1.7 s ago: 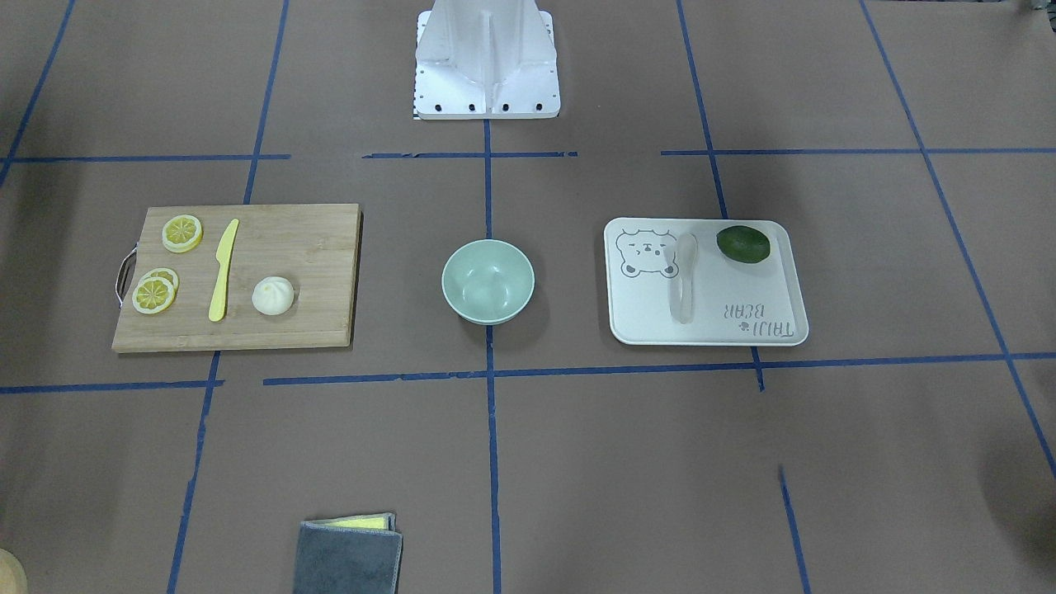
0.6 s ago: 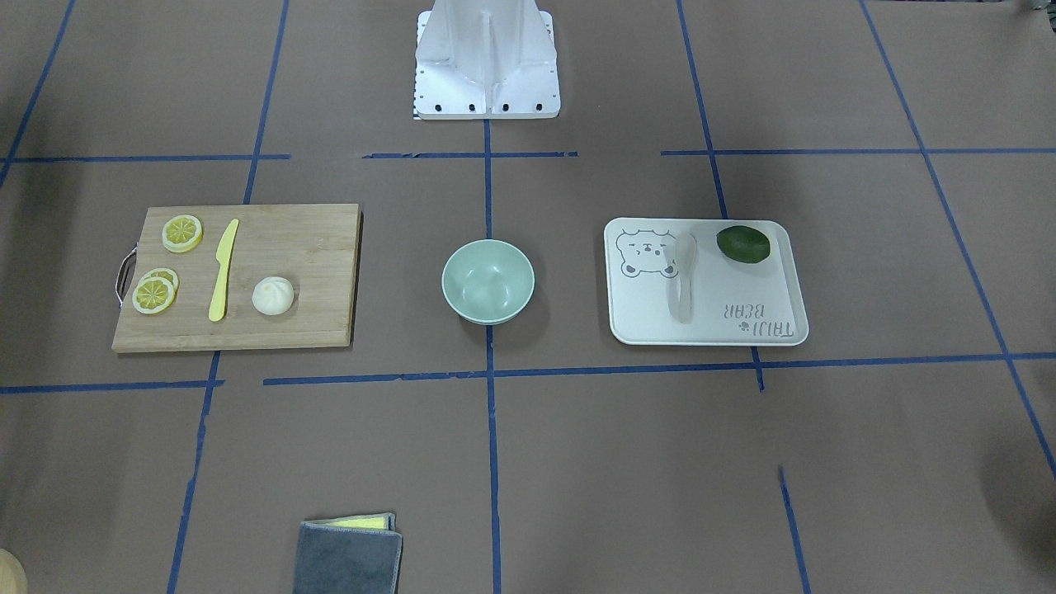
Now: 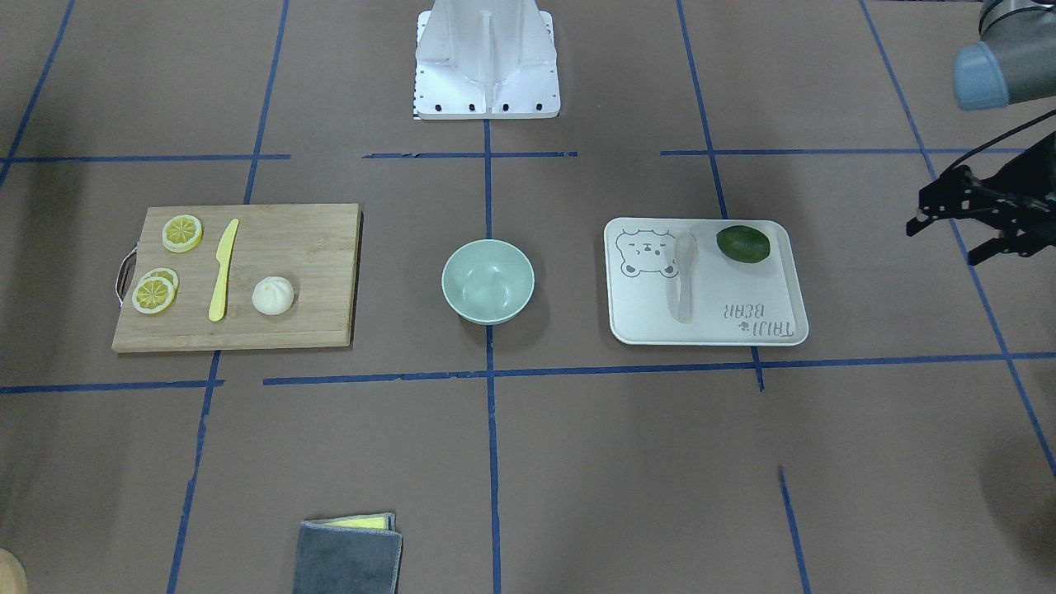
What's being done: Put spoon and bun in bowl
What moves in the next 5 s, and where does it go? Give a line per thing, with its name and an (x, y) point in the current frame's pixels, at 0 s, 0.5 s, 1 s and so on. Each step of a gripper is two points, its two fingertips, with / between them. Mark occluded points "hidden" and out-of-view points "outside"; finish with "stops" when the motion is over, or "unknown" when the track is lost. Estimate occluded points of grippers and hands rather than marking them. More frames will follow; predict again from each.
white spoon: (685, 276) (685, 276) (685, 276) (685, 276) (678, 276) (656, 278) (633, 280) (563, 286) (474, 294) (475, 301) (476, 303)
robot's left gripper: (973, 257)/(915, 230) (819, 278)/(763, 258) (738, 283)/(685, 269) (711, 284)/(659, 272) (706, 289)/(662, 279) (685, 290)/(674, 288) (654, 291)/(644, 289) (537, 288)/(527, 284) (478, 300)/(467, 295) (479, 303)/(466, 298) (528, 294)/(483, 274)
robot's right gripper: outside outside outside outside outside outside outside outside outside (77, 229)/(16, 239) (197, 250)/(138, 255)

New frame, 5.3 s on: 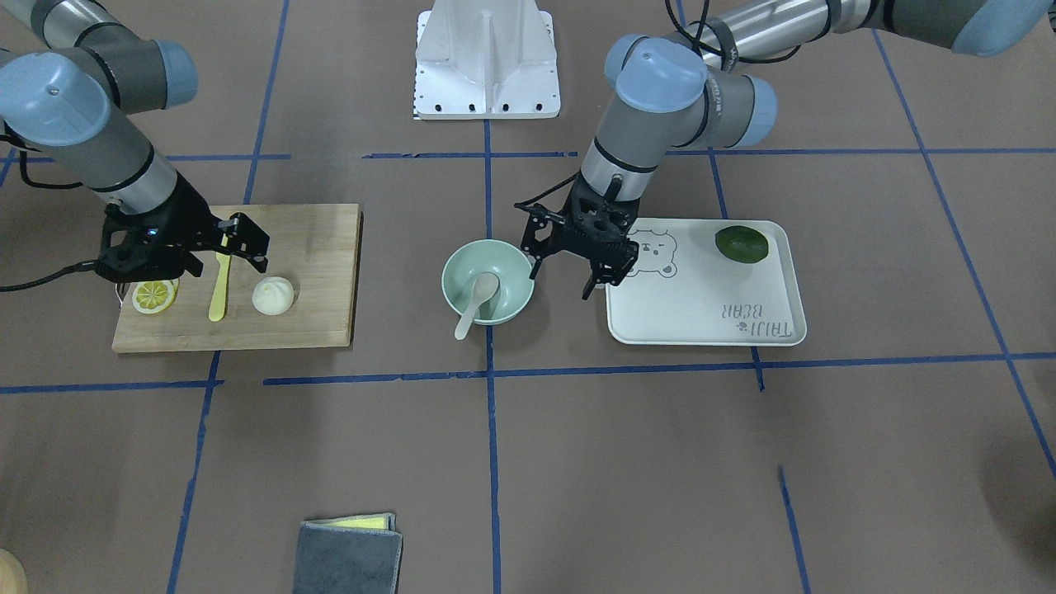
round white bun: (272, 295) (275, 296) (277, 297) (313, 292) (393, 282) (464, 273) (480, 276) (486, 278) (495, 280) (504, 282) (508, 282)
robot's left gripper: (578, 297)/(530, 278) (658, 290)/(607, 271) (669, 290)/(616, 271) (678, 291)/(624, 272) (743, 281)/(687, 261) (802, 279)/(742, 259) (806, 279)/(745, 259) (815, 278)/(755, 259) (881, 275)/(817, 254) (1053, 271)/(976, 239) outside
robot's right gripper: (258, 269)/(198, 273) (297, 289)/(238, 290) (292, 294)/(254, 294) (301, 289)/(293, 289) (404, 266)/(397, 266) (471, 269)/(465, 268) (500, 277)/(477, 274) (499, 270)/(444, 263) (369, 277)/(313, 270) (118, 279)/(53, 278) outside

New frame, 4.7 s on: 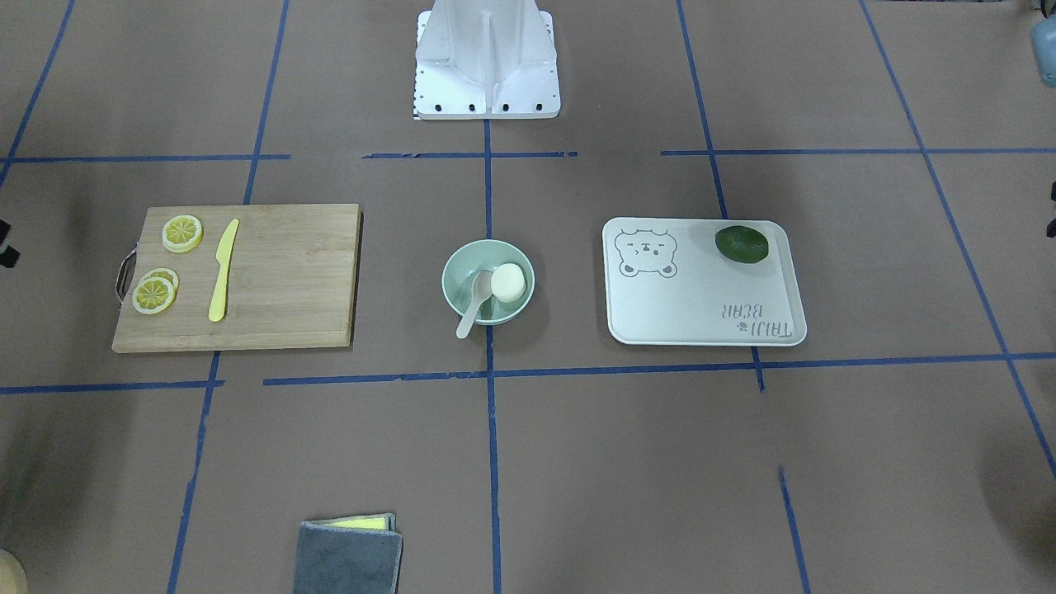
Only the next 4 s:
robot's left gripper: outside/(1045, 233) outside outside stops
robot's right gripper: (18, 264)/outside outside outside stops

